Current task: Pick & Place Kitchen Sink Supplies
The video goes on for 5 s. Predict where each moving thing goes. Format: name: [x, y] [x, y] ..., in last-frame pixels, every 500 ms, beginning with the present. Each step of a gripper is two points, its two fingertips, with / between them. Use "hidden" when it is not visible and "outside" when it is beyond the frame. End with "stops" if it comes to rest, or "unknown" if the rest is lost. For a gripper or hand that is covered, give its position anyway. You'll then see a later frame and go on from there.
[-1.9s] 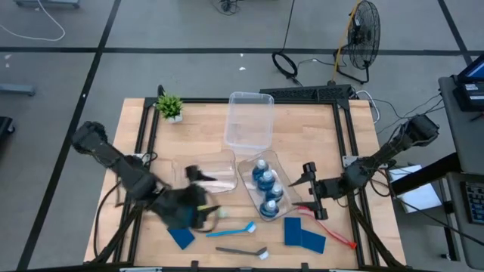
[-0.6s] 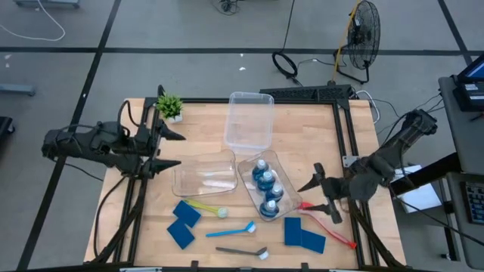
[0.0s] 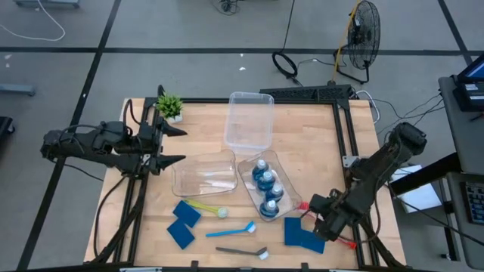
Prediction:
red dish brush: [326, 225] [326, 225] [327, 222] [327, 219] [316, 200] [291, 147] [269, 111] [262, 108] [261, 113] [261, 117] [260, 118]
robot's right gripper: [317, 222]/[322, 212] [317, 224]/[321, 215] [321, 220]/[322, 217] [325, 219]/[325, 218] [314, 211]/[313, 209] [289, 150]/[289, 148] [262, 105]/[262, 104] [257, 106]/[259, 102] [257, 109]/[259, 104] [256, 115]/[258, 108] [256, 118]/[259, 108]

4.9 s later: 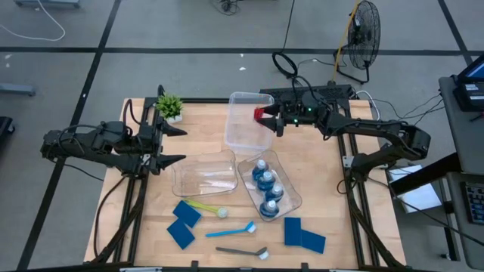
red dish brush: [261, 117] [254, 123] [247, 129] [242, 134] stops
blue sponge: [312, 241] [312, 241] [312, 241] [312, 241] [312, 241] [311, 242] [308, 245] [306, 247] stops
robot's right gripper: [256, 118]/[258, 109] [256, 116]/[259, 107] [254, 128]/[255, 116] [271, 192]/[266, 175] [301, 237]/[300, 220] [312, 249]/[316, 231] [300, 264]/[306, 245] [305, 245]/[313, 230] [298, 247]/[304, 233] [306, 218]/[311, 208] [295, 244]/[295, 244]

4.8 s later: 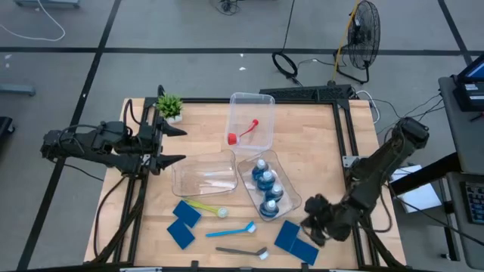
blue sponge: [304, 252] [311, 249] [316, 242] [315, 224] [315, 224] [315, 224] [315, 224] [315, 224] [312, 212] [307, 197] [298, 182]
robot's right gripper: [301, 225]/[301, 224] [300, 259]/[300, 259] [318, 243]/[318, 243] [309, 208]/[309, 208] [312, 185]/[315, 182] [321, 221]/[326, 206] [315, 229]/[320, 214] [318, 214]/[321, 208] [321, 212]/[321, 212] [307, 203]/[308, 202] [293, 180]/[293, 179]

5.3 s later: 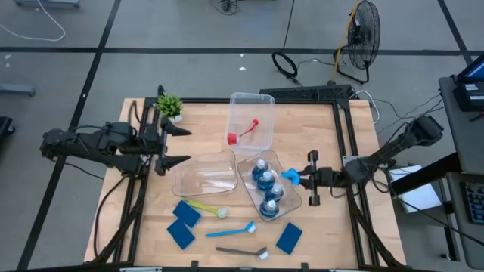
blue sponge: [291, 176] [287, 174] [287, 184] [287, 184] [288, 185] [288, 186] [270, 176] [253, 166] hidden hidden [209, 172]
robot's left gripper: [194, 133]/[192, 156] [225, 137]/[226, 161] [255, 151]/[254, 173] [291, 173]/[284, 198] [297, 174]/[290, 197] [297, 180]/[294, 191] [288, 177]/[288, 178] [223, 158]/[224, 159] [206, 159]/[207, 161] [203, 160]/[207, 167] [202, 156]/[208, 169]
robot's right gripper: [288, 177]/[288, 176] [284, 172]/[284, 171] [284, 182]/[284, 181] [284, 182]/[284, 181] [285, 185]/[285, 184] [283, 185]/[283, 184] [284, 186]/[282, 181] [287, 191]/[281, 178] [286, 191]/[281, 178] [286, 191]/[281, 179] [291, 201]/[284, 188]

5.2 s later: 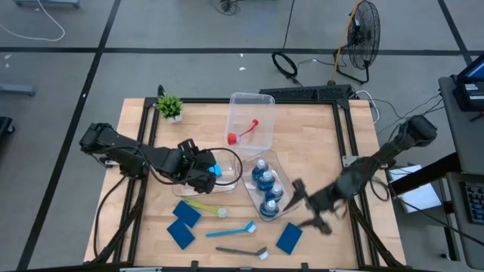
blue sponge: [289, 238] hidden [288, 238] [289, 238] hidden hidden [283, 251] [273, 251] [268, 244] [266, 243] [257, 232]
robot's left gripper: [203, 155]/[208, 168] [203, 157]/[208, 170] [203, 158]/[208, 172] [206, 159]/[212, 173] [206, 159]/[212, 173] [206, 159]/[212, 173] [223, 168]/[227, 182] [252, 214]/[246, 232] [268, 226]/[261, 244] [265, 234]/[262, 239] [256, 221]/[256, 222]
robot's right gripper: [293, 226]/[284, 210] [275, 252]/[272, 235] [290, 251]/[282, 236] [298, 251]/[290, 237] [299, 247]/[296, 240] [297, 247]/[296, 246] [283, 262]/[282, 261] [279, 262]/[278, 261] [272, 253]/[272, 252] [271, 251]/[270, 249] [269, 249]/[266, 244]

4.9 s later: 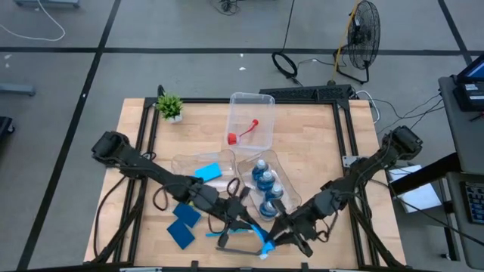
blue sponge: [263, 240] [234, 198] [212, 173] [200, 175] [192, 175] stops
robot's left gripper: [261, 229]/[261, 230] [228, 185]/[228, 185] [199, 166]/[199, 166] [181, 169]/[187, 176] [158, 210]/[171, 218] [186, 241]/[199, 250] [181, 241]/[196, 249] [206, 244]/[218, 253] [189, 238]/[204, 245] [170, 249]/[188, 253] [168, 242]/[185, 242]
robot's right gripper: [270, 251]/[268, 247] [260, 221]/[258, 213] [273, 217]/[272, 206] [288, 212]/[286, 202] [293, 208]/[291, 198] [292, 203]/[292, 194] [286, 190]/[287, 181] stops

